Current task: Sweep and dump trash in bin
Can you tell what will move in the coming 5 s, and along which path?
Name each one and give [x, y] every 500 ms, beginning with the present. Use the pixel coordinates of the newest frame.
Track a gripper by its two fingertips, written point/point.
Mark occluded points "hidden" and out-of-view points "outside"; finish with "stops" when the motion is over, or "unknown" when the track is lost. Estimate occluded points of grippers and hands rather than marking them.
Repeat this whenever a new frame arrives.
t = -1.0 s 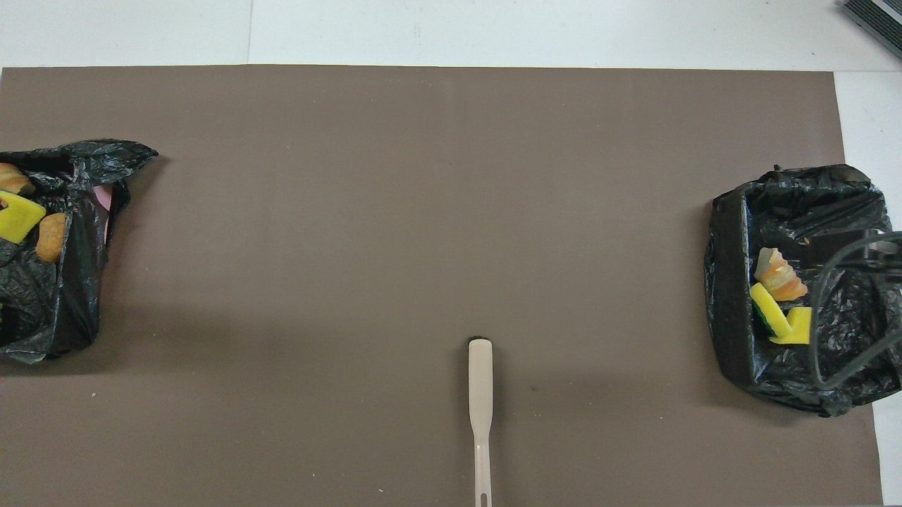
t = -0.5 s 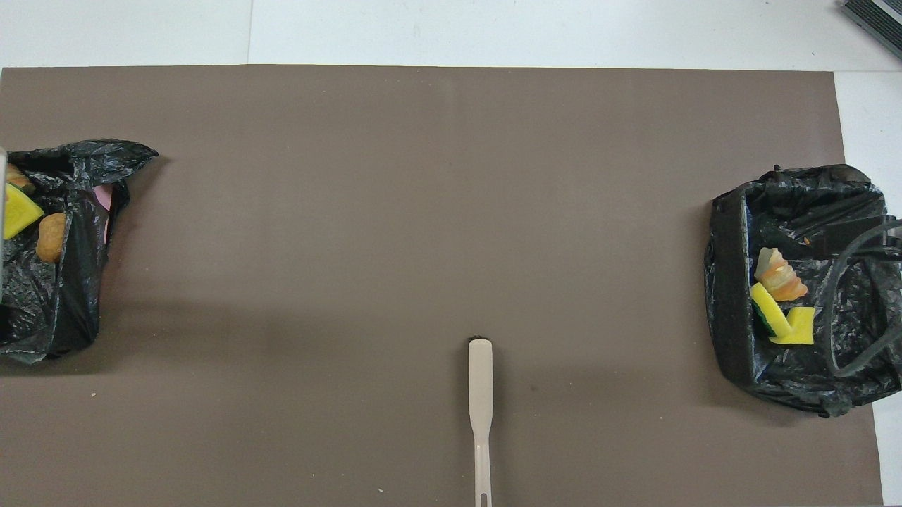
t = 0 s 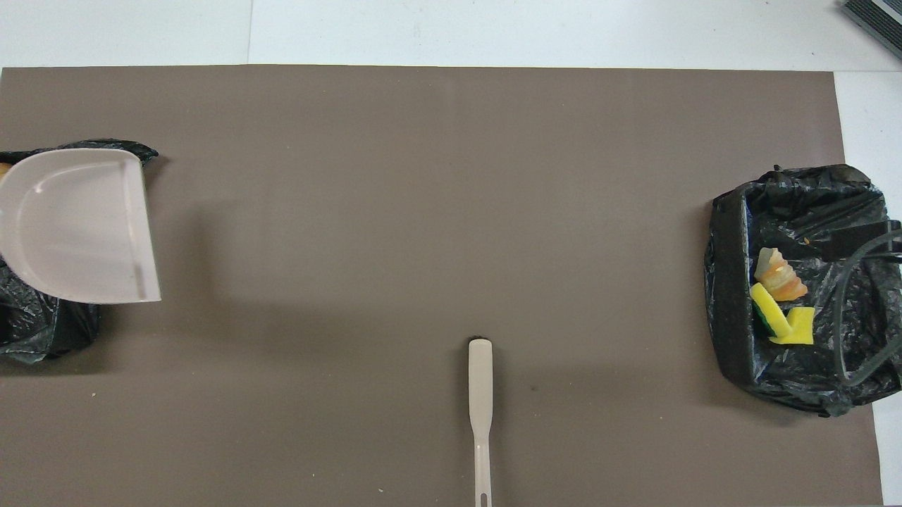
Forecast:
beige dustpan: [61, 230] [218, 252] [315, 238] [397, 230] [458, 230] [479, 236] [486, 238] stops
robot's left gripper: outside [127, 288]/[118, 269] [267, 292]/[251, 279] [379, 294]/[361, 287] [451, 290]/[433, 287] [487, 301]/[470, 299] [491, 271]/[441, 270] [406, 215]/[350, 217] [317, 185]/[258, 183] [243, 182]/[180, 178] [165, 200]/[95, 198]

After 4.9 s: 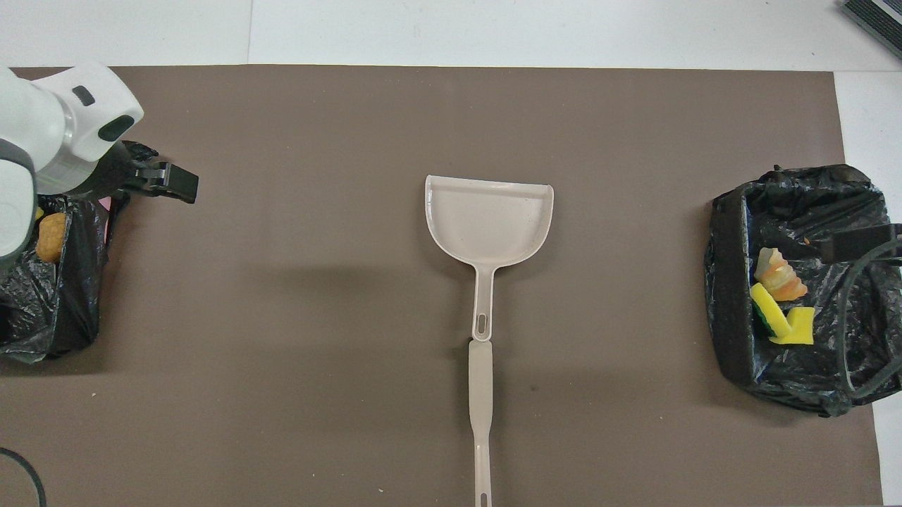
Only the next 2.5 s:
robot's left gripper: [183, 195]/[115, 191] [105, 227]/[28, 228] [94, 263]/[13, 264] [92, 272]/[10, 273] [96, 257]/[16, 258] [98, 249]/[18, 250]

